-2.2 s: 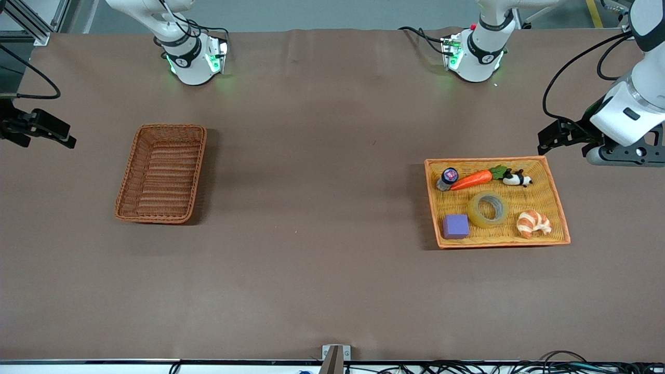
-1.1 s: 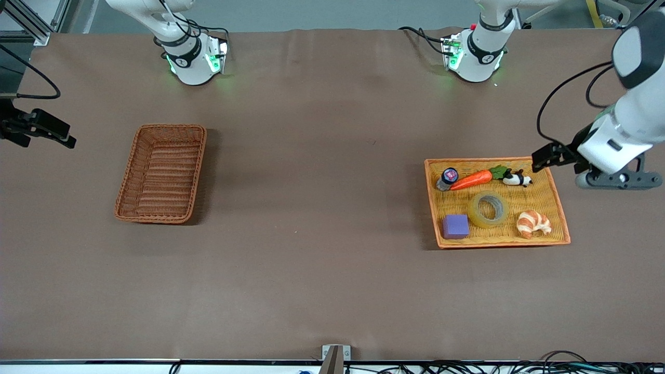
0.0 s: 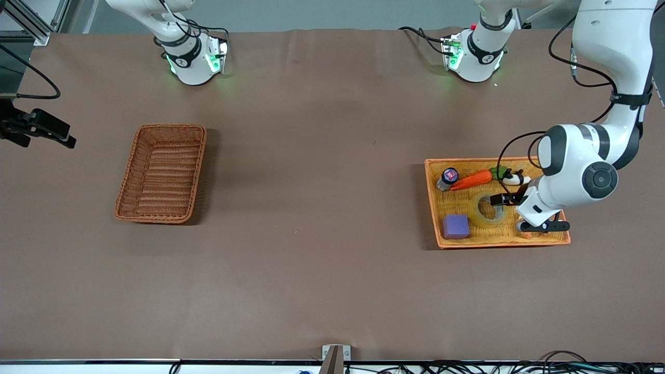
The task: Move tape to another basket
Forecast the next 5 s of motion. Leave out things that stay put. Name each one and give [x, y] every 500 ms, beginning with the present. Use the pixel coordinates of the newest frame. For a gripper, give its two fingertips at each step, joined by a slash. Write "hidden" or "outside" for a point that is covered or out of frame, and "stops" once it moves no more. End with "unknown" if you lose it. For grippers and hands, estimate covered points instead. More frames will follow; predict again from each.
yellow tape roll: [487, 210] [487, 210] [487, 210] [495, 210] [438, 189] [349, 179] [328, 183] [310, 188] [296, 191] stops
robot's left gripper: [494, 203]/[522, 202] [489, 209]/[516, 208] [491, 212]/[505, 212] [505, 209]/[512, 209] [461, 192]/[468, 192] [361, 178]/[368, 178] [308, 174]/[314, 174] [291, 184]/[306, 185] [311, 200]/[342, 197] [383, 214]/[417, 211] [442, 211]/[478, 210]
robot's right gripper: [30, 143]/[72, 144] [30, 143]/[72, 144] [30, 143]/[72, 144] [30, 143]/[72, 144] [30, 143]/[72, 144] [30, 143]/[72, 144] [30, 143]/[72, 144] [30, 143]/[72, 144] [42, 148]/[84, 148] [181, 185]/[217, 181] [265, 190]/[295, 186]

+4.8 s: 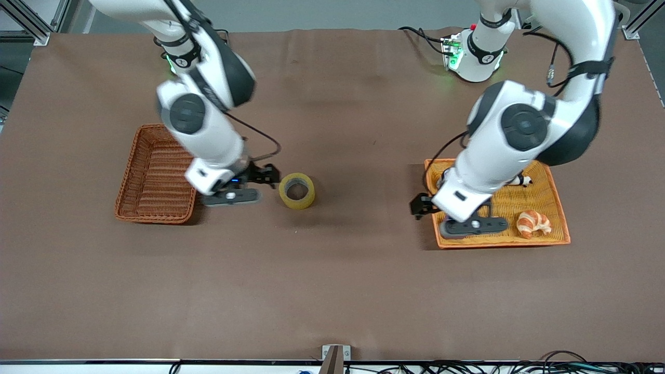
yellow tape roll: [297, 191] [297, 191] [297, 191] [296, 191] [277, 191] [221, 185] [168, 169] stops
robot's left gripper: [419, 216]/[454, 214] [472, 197]/[511, 198] [513, 157]/[555, 156] [517, 149]/[558, 149] [523, 151]/[562, 150] [527, 152]/[567, 152] [526, 152]/[567, 153] stops
robot's right gripper: [241, 189]/[273, 186] [268, 193]/[296, 187] [269, 196]/[296, 189] [278, 195]/[292, 192] [268, 193]/[275, 192] [176, 187]/[184, 186] [149, 172]/[156, 171] [145, 171]/[151, 170] [148, 172]/[162, 170] [106, 180]/[137, 177] [64, 164]/[102, 164]

